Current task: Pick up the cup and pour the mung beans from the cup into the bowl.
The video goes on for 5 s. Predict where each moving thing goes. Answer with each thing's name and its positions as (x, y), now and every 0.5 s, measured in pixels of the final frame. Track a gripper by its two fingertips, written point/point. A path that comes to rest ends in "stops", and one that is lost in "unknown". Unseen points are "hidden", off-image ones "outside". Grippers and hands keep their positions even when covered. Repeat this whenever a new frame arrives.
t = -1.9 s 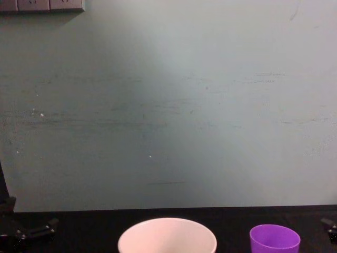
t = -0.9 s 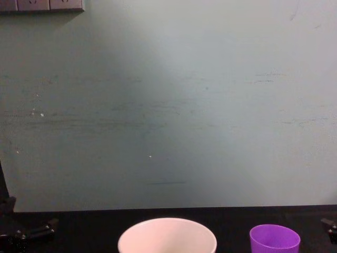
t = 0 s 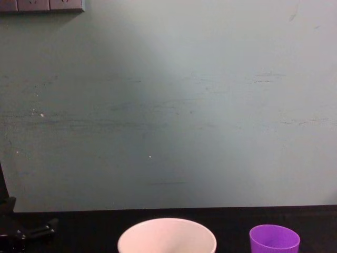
purple plastic cup: (274, 251) (274, 251) (275, 239) (275, 226) (276, 211) (277, 199) stops
robot's right gripper: outside outside/(301, 238) outside/(281, 238) (250, 239)/(277, 226) (251, 194)/(277, 183) (251, 186)/(278, 176) stops

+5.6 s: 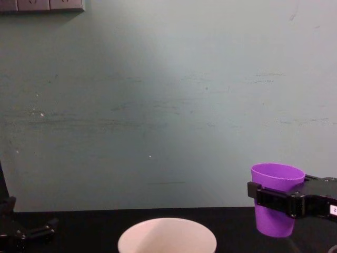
purple plastic cup: (276, 199) (276, 199) (276, 199) (276, 199) (271, 196) (243, 182) (213, 179) (194, 187) (189, 191) (187, 193) (186, 193)
robot's right gripper: (251, 187)/(278, 177) (251, 187)/(278, 177) (251, 187)/(278, 177) (251, 187)/(278, 177) (249, 187)/(275, 174) (220, 190)/(239, 159) (199, 196)/(208, 159) (190, 209)/(189, 170) (187, 221)/(179, 182) (185, 222)/(175, 184) (185, 222)/(174, 184)

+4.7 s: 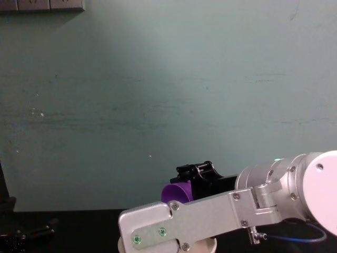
mung beans: hidden hidden (185, 206) (184, 207) (183, 207) (181, 208) (180, 210) (179, 213) (177, 218) hidden hidden
robot's right gripper: (185, 223)/(174, 185) (185, 222)/(174, 184) (185, 222)/(173, 184) (185, 221)/(172, 184) (185, 220)/(171, 183) (185, 220)/(171, 183) (184, 219)/(169, 182) (185, 217)/(167, 182) (187, 219)/(165, 186) (185, 221)/(160, 191) (183, 217)/(160, 185)

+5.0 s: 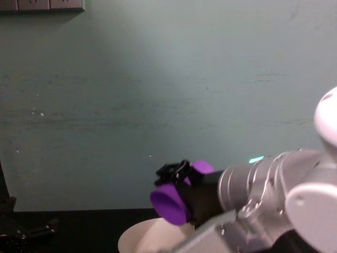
purple plastic cup: (180, 193) (216, 174) (251, 155) (259, 154) (266, 161) (274, 186) (271, 224) (266, 242) (265, 247) stops
robot's right gripper: (183, 217)/(160, 185) (208, 148)/(215, 109) (232, 147)/(257, 123) (233, 152)/(260, 132) (237, 151)/(264, 129) (252, 175)/(278, 162) (247, 219)/(272, 208) (240, 232)/(265, 219) (240, 236)/(274, 219) (244, 181)/(280, 167) (296, 157)/outside

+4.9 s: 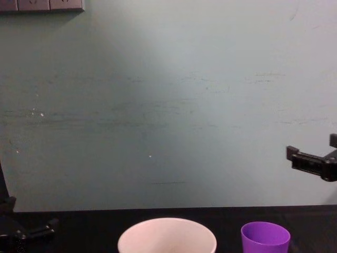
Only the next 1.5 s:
robot's right gripper: (289, 151)/(331, 138) (306, 206)/outside (301, 215)/outside (302, 214)/outside

